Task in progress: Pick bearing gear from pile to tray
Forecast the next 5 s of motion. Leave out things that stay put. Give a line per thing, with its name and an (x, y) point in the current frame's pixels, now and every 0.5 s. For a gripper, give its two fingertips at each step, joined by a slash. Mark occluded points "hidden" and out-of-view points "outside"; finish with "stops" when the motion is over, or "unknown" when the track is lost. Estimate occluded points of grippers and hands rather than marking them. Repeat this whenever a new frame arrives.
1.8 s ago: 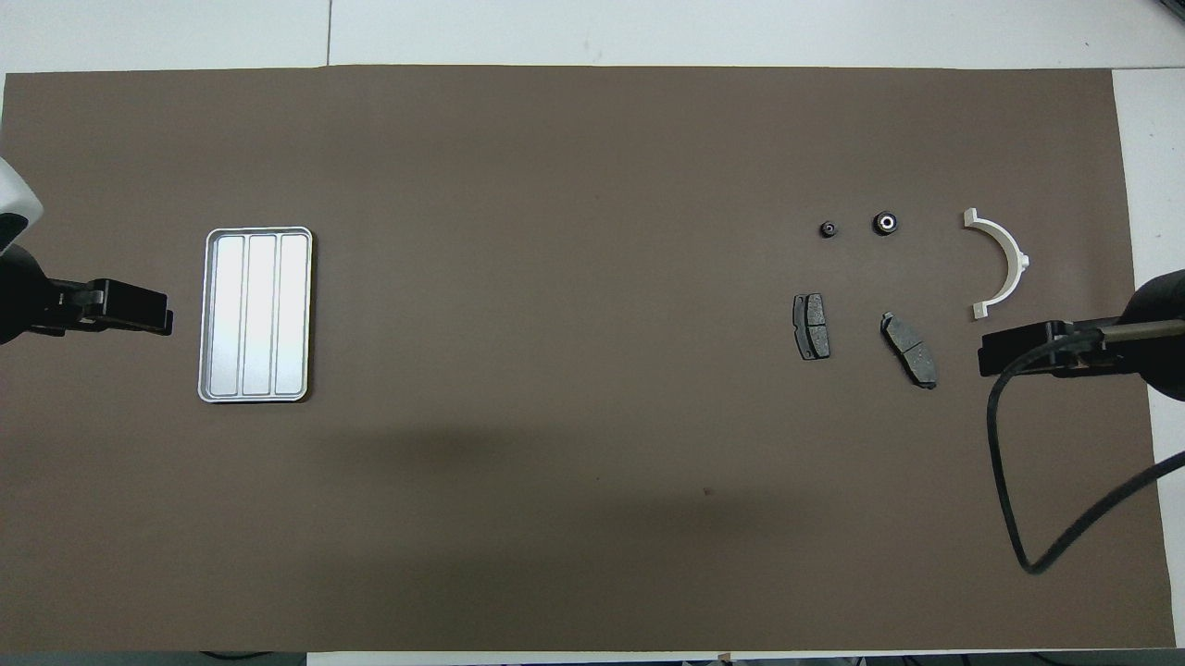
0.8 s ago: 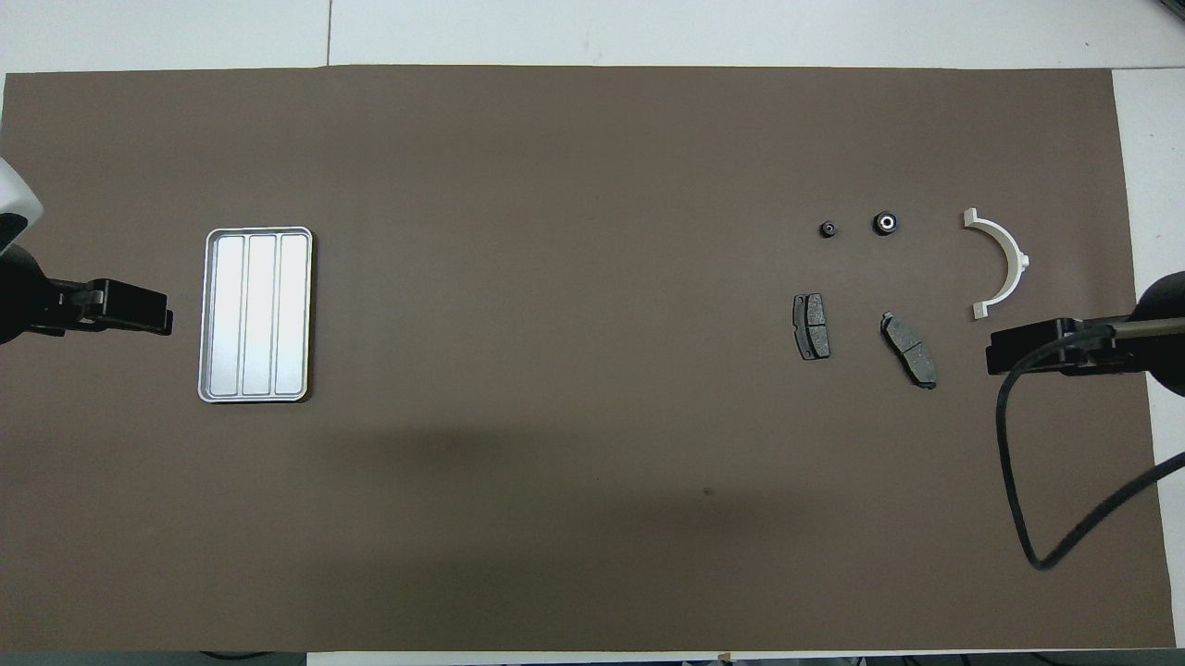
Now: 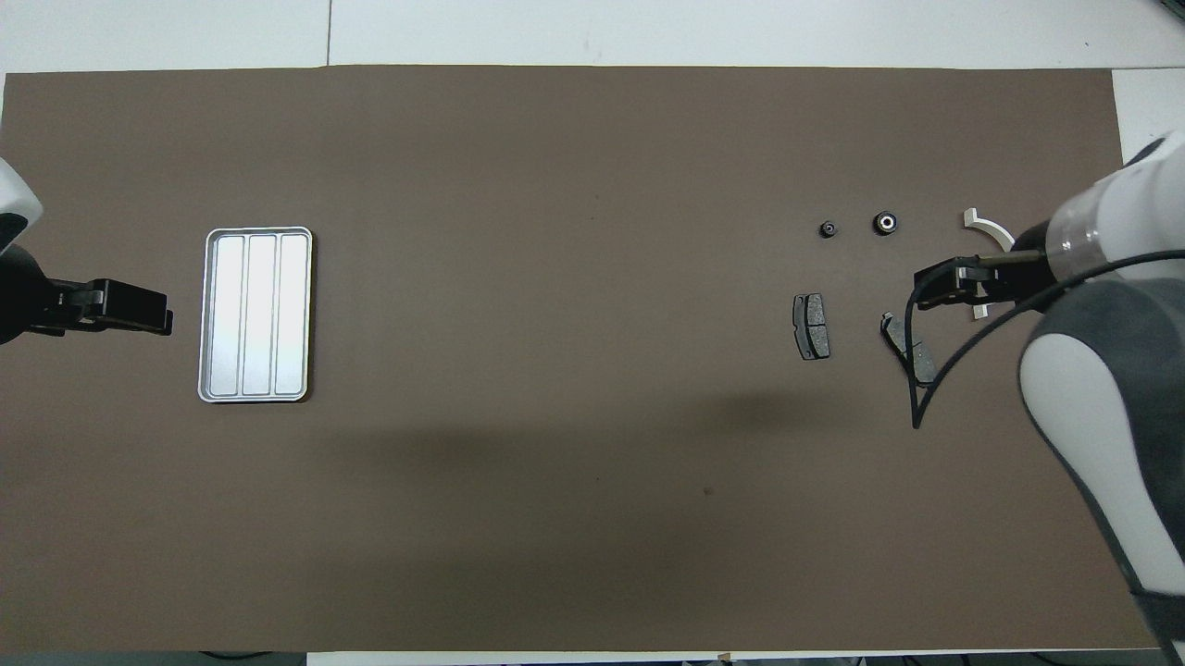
robot's left gripper: (160, 321)/(59, 324) (160, 321)/(59, 324) (160, 321)/(59, 324) (160, 321)/(59, 324) (149, 316)/(47, 319) (132, 307)/(30, 313) (131, 304)/(30, 310) (128, 313)/(28, 322) (110, 341)/(11, 352) (62, 355)/outside (28, 346)/outside
robot's right gripper: (1014, 300)/(923, 299) (914, 263)/(842, 256) (866, 250)/(803, 236) (865, 241)/(804, 228) (851, 236)/(812, 226) (840, 227)/(825, 223) (840, 227)/(824, 224) (798, 233)/(780, 228) (630, 293)/(613, 283) (537, 337)/(523, 327) (535, 322)/(522, 313)

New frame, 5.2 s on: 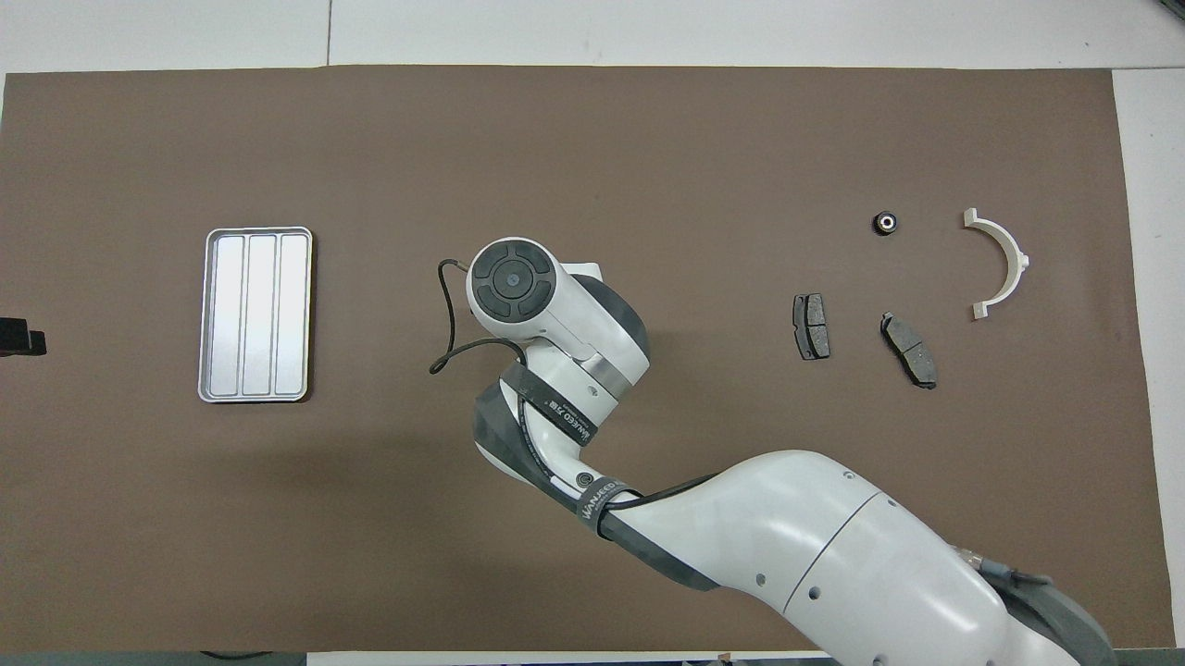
small black bearing gear: hidden hidden (530, 324) (530, 324) (530, 324) (530, 324) (530, 324) hidden hidden hidden (348, 265)
robot's left gripper: (30, 343)/outside (31, 341)/outside (173, 310)/(81, 332) (427, 314)/(346, 334) (522, 307)/(453, 326) (545, 293)/(483, 311) (546, 299)/(485, 316) (550, 306)/(489, 323) (545, 314)/(502, 326) (519, 304)/(504, 309) (263, 267)/(243, 271)
robot's right gripper: (536, 324)/(523, 314) (547, 329)/(524, 312) (645, 283)/(588, 247) (865, 198)/(791, 190) (918, 210)/(851, 203) (914, 216)/(850, 204) (919, 219)/(857, 205) (905, 221)/(862, 211) (891, 218)/(868, 213) (901, 226)/(877, 221) (839, 229)/(812, 222)

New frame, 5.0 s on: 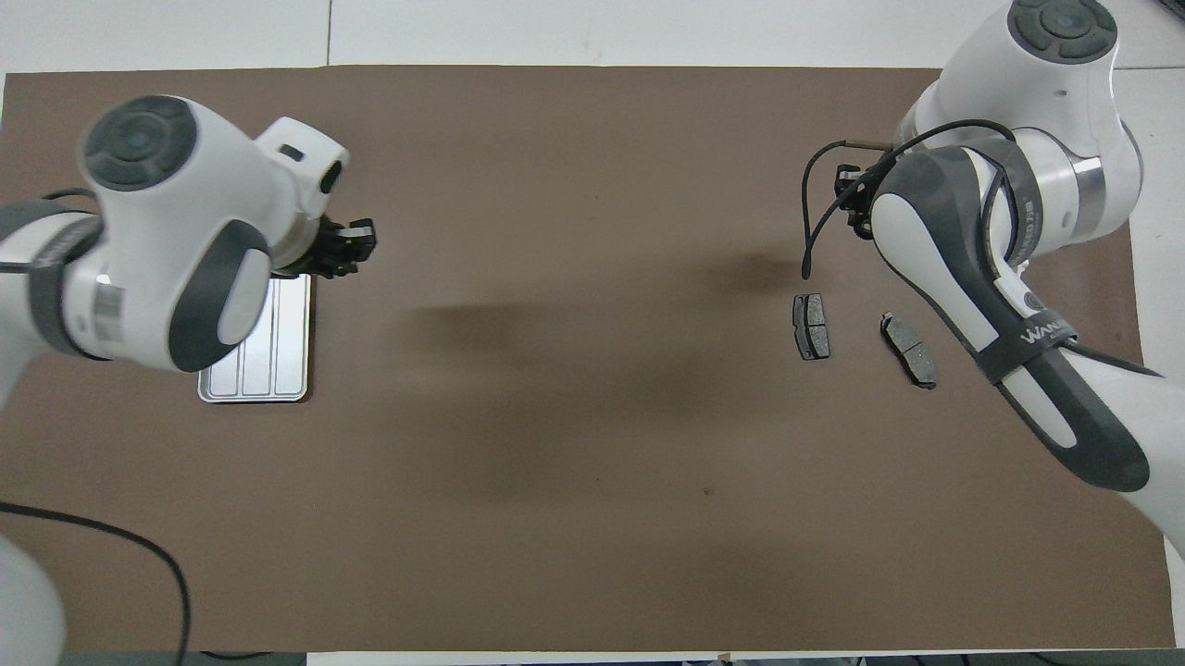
small black bearing gear: (348, 265) (194, 320) (227, 352) (241, 352) (256, 353) (257, 352) (257, 352) hidden (257, 352) stops
robot's left gripper: (252, 268)/(232, 272) (200, 318)/(181, 320) (228, 350)/(210, 351) (240, 346)/(223, 347) (256, 347)/(239, 349) (269, 347)/(242, 349) (350, 282)/(276, 295) (534, 314)/(463, 329) (557, 288)/(493, 304) (547, 275)/(485, 291) (565, 287)/(508, 303)
robot's right gripper: (832, 230)/(805, 222) (651, 280)/(627, 265) (569, 309)/(549, 295) (551, 304)/(533, 290) (554, 307)/(533, 291) (607, 298)/(557, 258) (730, 224)/(666, 191) (831, 203)/(759, 186) (884, 188)/(809, 182) (925, 177)/(847, 180) (985, 196)/(901, 204)

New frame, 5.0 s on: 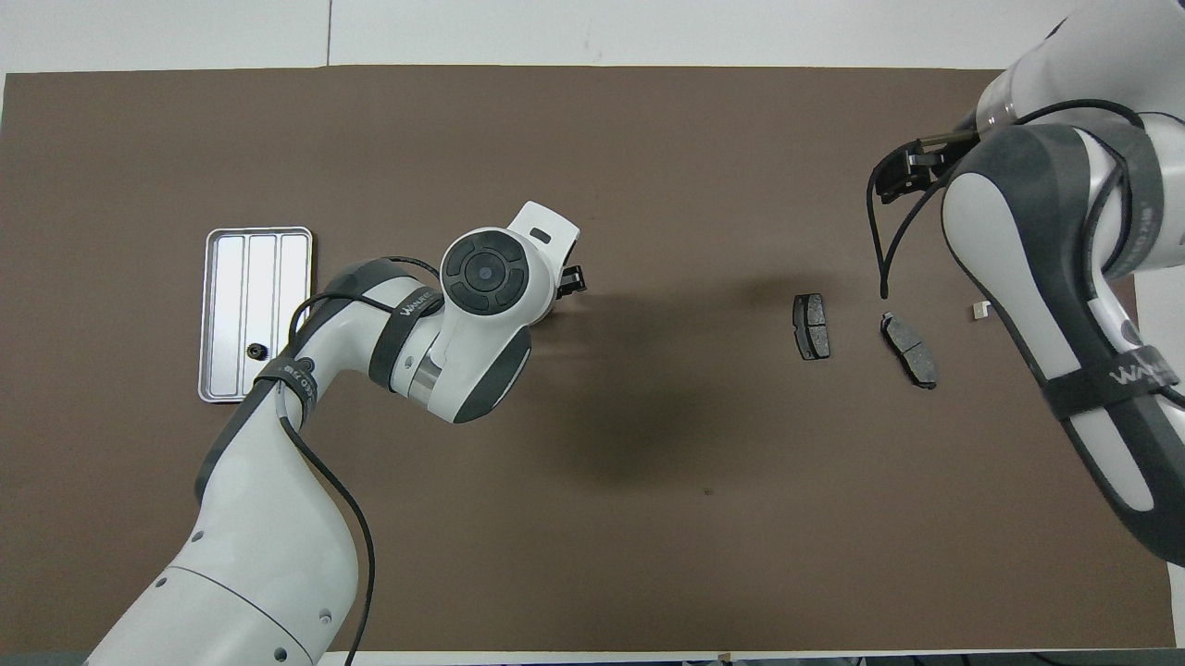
larger black bearing gear: hidden hidden hidden hidden (225, 271) (206, 288) (240, 290) (257, 289) stops
robot's left gripper: (562, 286)/(506, 301) (564, 293)/(508, 308) (545, 297)/(520, 304) (451, 255)/(425, 263) (211, 263)/(182, 268) (231, 285)/(206, 288) (267, 280)/(242, 284) (278, 285)/(219, 294) (130, 247)/(41, 259) outside (40, 324)/outside
robot's right gripper: (978, 191)/(894, 199) (1060, 267)/(959, 275) (1093, 319)/(984, 322) (1080, 333)/(970, 330) (1074, 334)/(965, 331) (1081, 336)/(971, 332) (1088, 338)/(976, 334) stops

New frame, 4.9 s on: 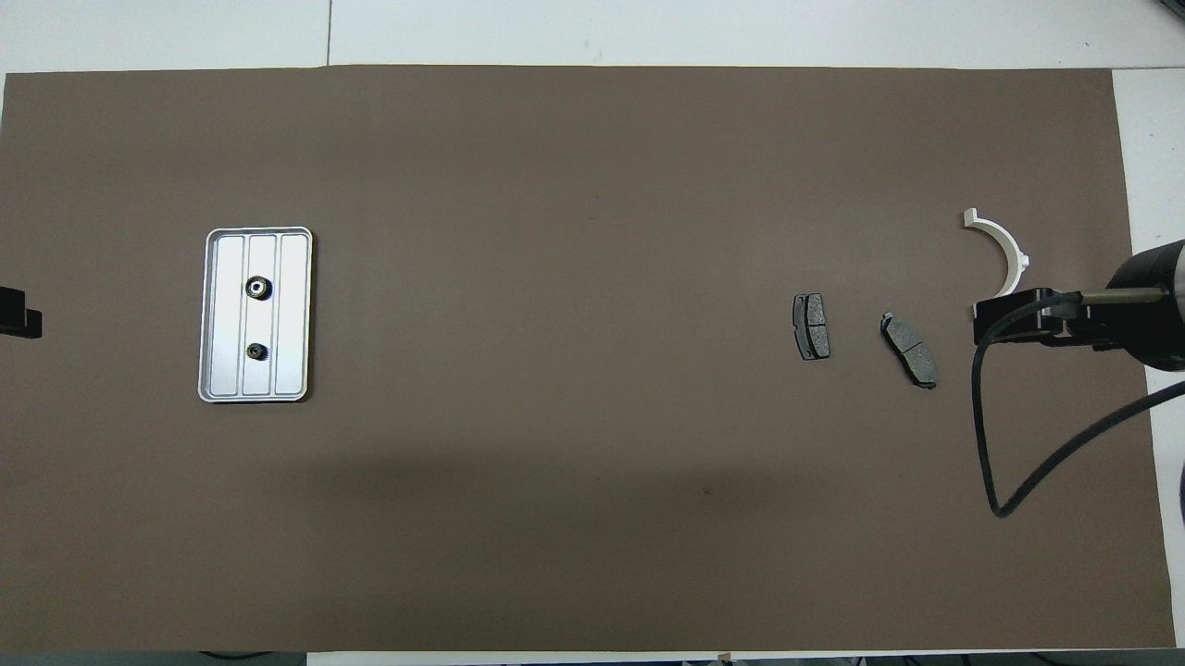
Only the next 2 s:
robot's left gripper: (27, 324)/outside (62, 335)/outside (87, 332)/outside (79, 332)/outside (94, 318)/outside

